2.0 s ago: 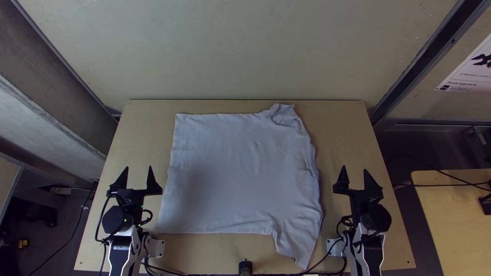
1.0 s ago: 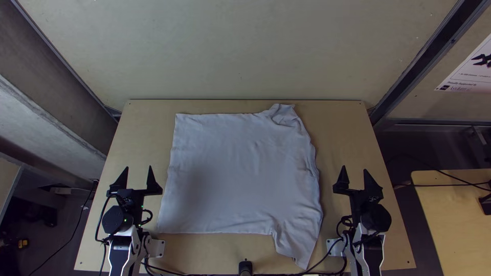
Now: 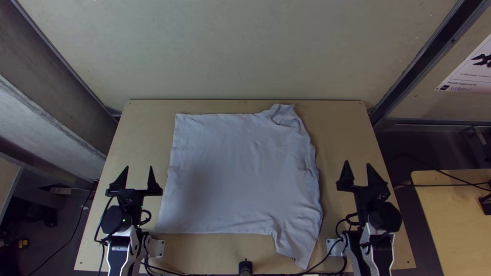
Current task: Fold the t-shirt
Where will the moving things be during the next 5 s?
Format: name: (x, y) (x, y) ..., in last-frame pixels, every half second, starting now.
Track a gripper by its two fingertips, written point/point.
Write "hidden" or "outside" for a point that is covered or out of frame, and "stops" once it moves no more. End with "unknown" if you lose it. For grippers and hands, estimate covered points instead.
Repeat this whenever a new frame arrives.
robot's left gripper: (129, 166)/(155, 167) (112, 135)/(143, 136) (115, 93)/(144, 93) (139, 103)/(162, 101) (157, 108)/(177, 107) (163, 113)/(182, 113) (164, 116)/(182, 117) (166, 115)/(185, 115) stops
robot's right gripper: (344, 161)/(366, 164) (360, 127)/(387, 131) (355, 88)/(381, 93) (333, 88)/(355, 93) (320, 92)/(339, 97) (321, 95)/(340, 101) (320, 94)/(339, 99) (306, 105)/(322, 110) (292, 108)/(308, 112) (283, 111)/(299, 113) (286, 109)/(302, 112)

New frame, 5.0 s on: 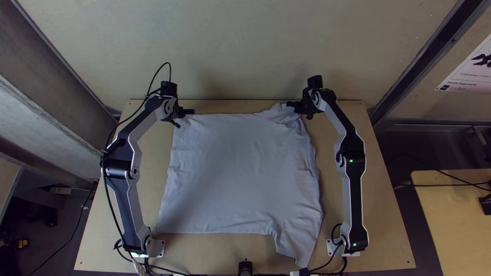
light grey t-shirt: (245, 178) (246, 176) (246, 176) (246, 178) (246, 183) (246, 187) stops
robot's left gripper: (167, 113)/(186, 113) (167, 114)/(186, 112) (173, 116)/(173, 116) (168, 114)/(172, 113) (171, 124)/(171, 124) (171, 137)/(171, 137) (163, 145)/(182, 143) (165, 146)/(183, 144) (157, 159)/(177, 158) (152, 191)/(173, 194) (148, 211)/(169, 218)
robot's right gripper: (286, 109)/(302, 112) (294, 101)/(310, 105) (297, 105)/(314, 108) (301, 118)/(319, 121) (302, 131)/(321, 133) (302, 148)/(321, 150) (301, 160)/(319, 161) (312, 155)/(332, 158) (325, 161)/(348, 164) (327, 188)/(352, 191) (323, 196)/(348, 200)

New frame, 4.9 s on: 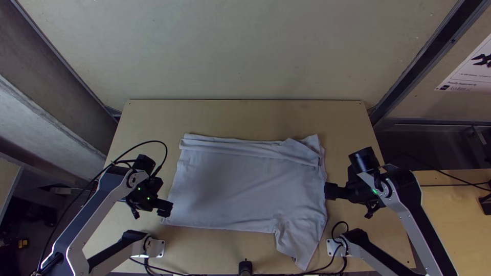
light grey t-shirt: (249, 189) (249, 189) (249, 189) (249, 189) (250, 189) (250, 188) (250, 187) (250, 186) (250, 185) (250, 181) (251, 170)
robot's left gripper: (149, 210)/(169, 217) (151, 216)/(170, 224) (156, 216)/(175, 225) (159, 211)/(177, 220) (160, 206)/(178, 215) (158, 206)/(177, 213) (157, 205)/(176, 213) (155, 205)/(174, 212) (154, 203)/(173, 210) (155, 192)/(174, 198) (153, 182)/(173, 185)
robot's right gripper: (324, 194)/(348, 198) (323, 197)/(348, 201) (320, 209)/(344, 211) (314, 227)/(337, 227) (309, 236)/(332, 231) (310, 230)/(333, 223) (305, 236)/(327, 229) (304, 241)/(325, 235) (304, 239)/(324, 232) (300, 213)/(321, 207) (313, 195)/(334, 192)

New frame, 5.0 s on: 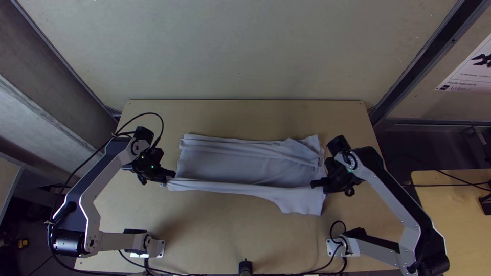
light grey t-shirt: (251, 170) (252, 165) (252, 161) (252, 159) (252, 159) (252, 159) (252, 159) (253, 159) (249, 159) (226, 159) (206, 159)
robot's left gripper: (153, 182)/(173, 185) (161, 155)/(181, 158) (169, 139)/(188, 142) (173, 135)/(191, 137) (165, 129)/(179, 124) (160, 142)/(170, 136) (169, 154)/(178, 148) (193, 154)/(207, 153) (193, 154)/(210, 156) (162, 154)/(180, 153) (140, 155)/(159, 154)
robot's right gripper: (313, 195)/(334, 192) (315, 175)/(337, 173) (312, 155)/(333, 154) (312, 142)/(331, 141) (327, 118)/(349, 116) (339, 103)/(364, 104) (346, 98)/(371, 103) (346, 103)/(371, 109) (338, 119)/(362, 125) (336, 120)/(360, 126) (334, 119)/(357, 126)

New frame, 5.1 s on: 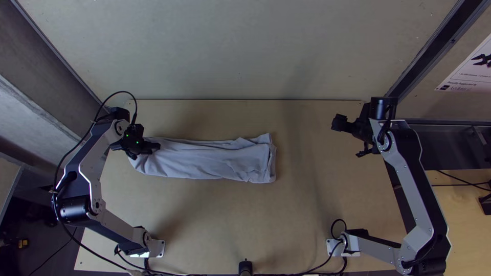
light grey t-shirt: (205, 159) (216, 159) (227, 159) (234, 159) (240, 159) stops
robot's left gripper: (139, 154)/(159, 153) (146, 143)/(168, 149) (178, 135)/(198, 144) (212, 141)/(231, 152) (233, 151)/(250, 163) (263, 151)/(283, 156) (259, 144)/(280, 143) (208, 102)/(231, 105) (129, 91)/(158, 90) (93, 130)/(125, 128) (98, 162)/(129, 160)
robot's right gripper: (334, 120)/(357, 126) (334, 122)/(356, 128) (336, 124)/(359, 130) (337, 126)/(360, 133) (336, 135)/(358, 142) (326, 147)/(347, 152) (324, 148)/(345, 153) (346, 112)/(373, 115) (392, 109)/(428, 113) (399, 149)/(438, 153) (394, 174)/(431, 177)

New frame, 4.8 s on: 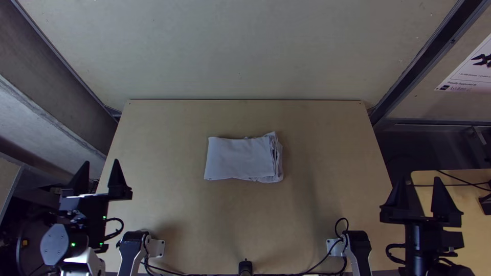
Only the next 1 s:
robot's left gripper: (91, 154)/(124, 152) (101, 164)/(131, 160) (118, 168)/(144, 165)
robot's right gripper: (400, 169)/(438, 173) (371, 166)/(403, 169) (345, 166)/(370, 168)

